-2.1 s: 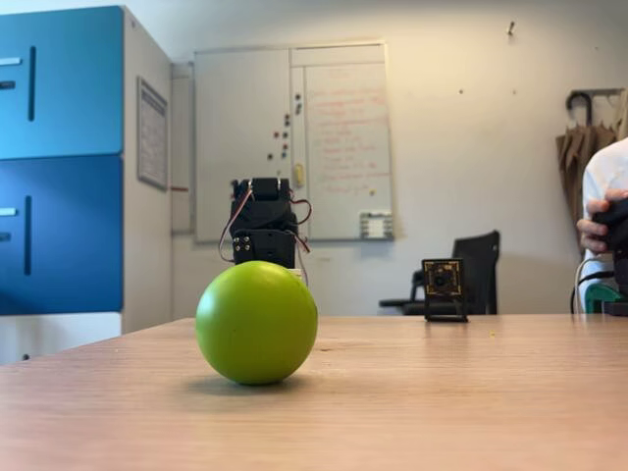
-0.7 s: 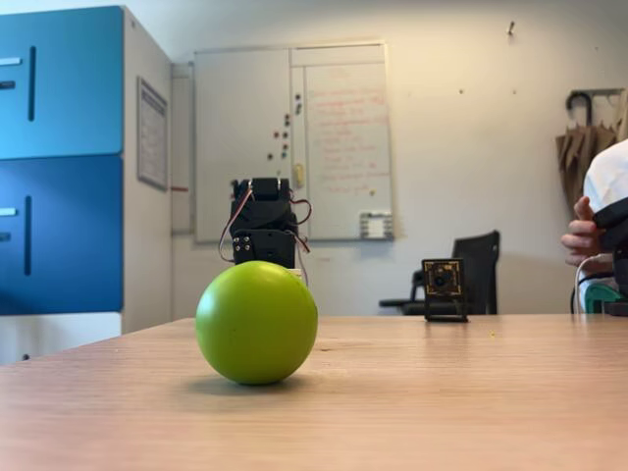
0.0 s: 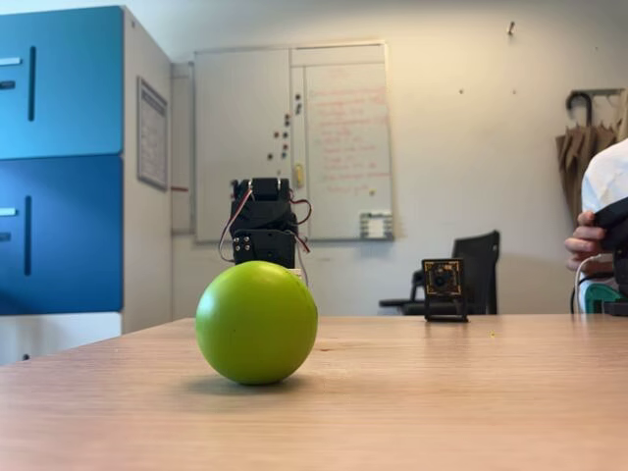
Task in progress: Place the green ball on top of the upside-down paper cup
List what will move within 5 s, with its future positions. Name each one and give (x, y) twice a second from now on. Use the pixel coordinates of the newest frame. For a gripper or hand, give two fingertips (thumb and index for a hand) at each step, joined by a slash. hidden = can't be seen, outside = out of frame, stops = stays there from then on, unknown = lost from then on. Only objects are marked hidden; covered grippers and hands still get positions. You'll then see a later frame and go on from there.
green ball: (256, 323) (256, 323) (256, 323) (256, 323) (256, 323) (256, 323) (256, 323) (256, 323) (254, 322) (251, 322) (259, 191)
human hand: (587, 213)/(604, 234) (595, 201)/(607, 219) (603, 164)/(615, 183) (620, 110)/(625, 126) outside outside outside outside outside outside outside
gripper: (265, 324)/(265, 324) (270, 325)/(266, 325) (269, 270)/(258, 271) (271, 190)/(251, 191) (291, 189)/(233, 190) (333, 211)/(218, 211) (359, 273)/(227, 275) (332, 316)/(189, 318) (307, 351)/(197, 353) (302, 352)/(216, 353) (311, 235)/(223, 231)

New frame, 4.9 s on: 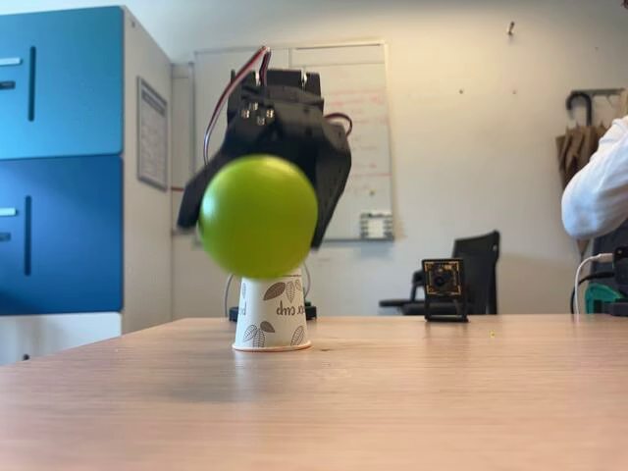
green ball: (258, 216) (265, 94) (257, 47) (243, 96) (253, 163) (271, 214) (276, 236) stops
human hand: outside outside outside (624, 96)/(626, 111) (625, 92)/(626, 111) (625, 92)/(626, 109) (625, 92)/(626, 109) (624, 90)/(626, 112) (623, 90)/(626, 115) (619, 97)/(626, 125) (619, 103)/(626, 139)
gripper: (306, 281)/(219, 279) (316, 41)/(235, 29) (273, 73)/(213, 68) (280, 175)/(226, 172) (300, 232)/(247, 232) (308, 252)/(256, 253) (311, 260)/(249, 261) (311, 257)/(236, 258) (318, 237)/(215, 238) (328, 208)/(220, 209) (295, 117)/(186, 109)

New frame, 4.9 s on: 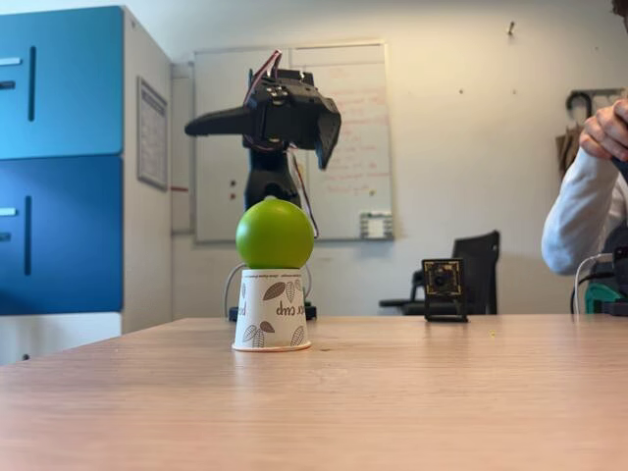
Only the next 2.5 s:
human hand: (619, 102)/(626, 137) (617, 108)/(626, 144) (611, 142)/(618, 172) (605, 191)/(603, 214) (605, 196)/(591, 229) outside
gripper: (308, 132)/(195, 125) (254, 158)/(233, 157) (258, 262)/(258, 262) (264, 320)/(264, 320) stops

